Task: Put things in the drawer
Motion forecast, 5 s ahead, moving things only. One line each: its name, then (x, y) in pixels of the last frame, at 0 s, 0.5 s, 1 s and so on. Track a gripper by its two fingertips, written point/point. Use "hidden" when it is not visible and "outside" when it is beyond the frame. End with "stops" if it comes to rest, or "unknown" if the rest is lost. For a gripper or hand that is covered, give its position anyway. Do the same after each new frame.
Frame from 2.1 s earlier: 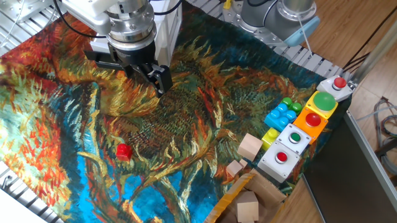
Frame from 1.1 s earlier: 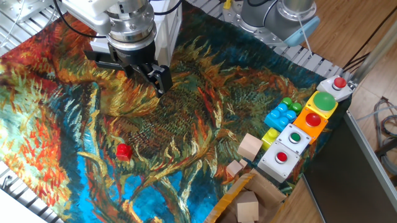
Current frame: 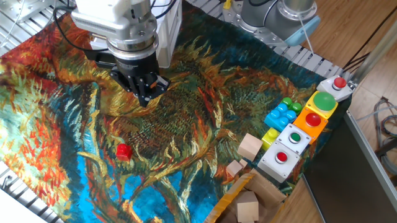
gripper: (145, 102)/(145, 102) (145, 100)/(144, 100) (150, 103)/(149, 103) (155, 105)/(154, 105) (153, 107)/(153, 107) (153, 111)/(146, 109) (145, 121)/(144, 121) (149, 127)/(139, 125) (139, 133)/(124, 131) (133, 137)/(112, 134) (130, 146)/(107, 142)

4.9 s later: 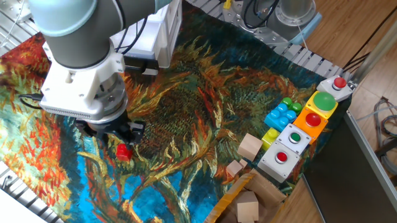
gripper: (129, 144)/(107, 140) (132, 150)/(110, 146) (132, 143)/(109, 139) (130, 144)/(108, 140) (127, 144)/(105, 140) (129, 147)/(108, 142) (130, 149)/(111, 143) (130, 151)/(111, 145) (131, 154)/(111, 147) (132, 154)/(112, 149) (134, 154)/(114, 149)

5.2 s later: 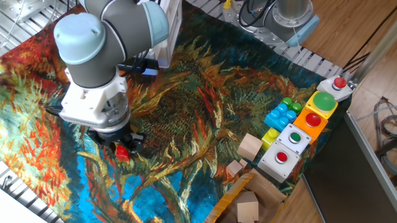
red toy brick: (124, 152) (122, 149) (124, 145) (123, 142) (120, 135) (120, 122) (119, 119) (123, 104) (127, 90) (128, 74) (127, 61)
gripper: (128, 154)/(118, 152) (122, 152)/(121, 152) (126, 144)/(126, 144) (124, 144)/(124, 144) (121, 135)/(120, 135) (122, 120)/(122, 120) (120, 119)/(119, 119) (125, 103)/(124, 103) (128, 91)/(127, 91) (129, 74)/(129, 74) (129, 60)/(128, 60)

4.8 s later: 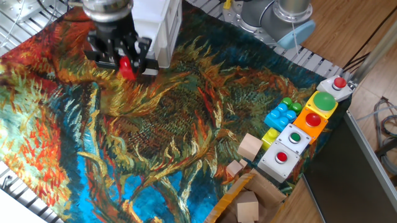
red toy brick: (127, 69) (127, 48) (123, 45) (124, 36) (125, 32) (126, 32) (127, 34) (127, 40) (126, 45) stops
gripper: (129, 68)/(128, 68) (128, 48)/(127, 48) (125, 44)/(125, 44) (126, 35)/(126, 35) (127, 31)/(127, 31) (128, 33)/(128, 33) (128, 35)/(128, 35) (131, 41)/(129, 41) (129, 46)/(126, 45) (134, 50)/(121, 47) (138, 51)/(119, 47)

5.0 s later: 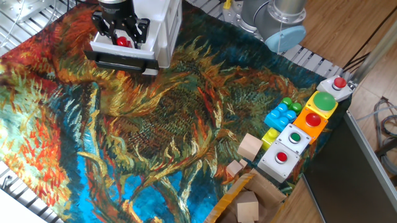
gripper: (138, 51)/(119, 47) (138, 51)/(119, 47) (141, 44)/(121, 41) (136, 27)/(135, 27) (132, 27)/(132, 27) (130, 37)/(130, 37) (129, 44)/(128, 44) (133, 57)/(132, 57) (140, 73)/(140, 73) (141, 100)/(141, 100) (142, 111)/(141, 111)

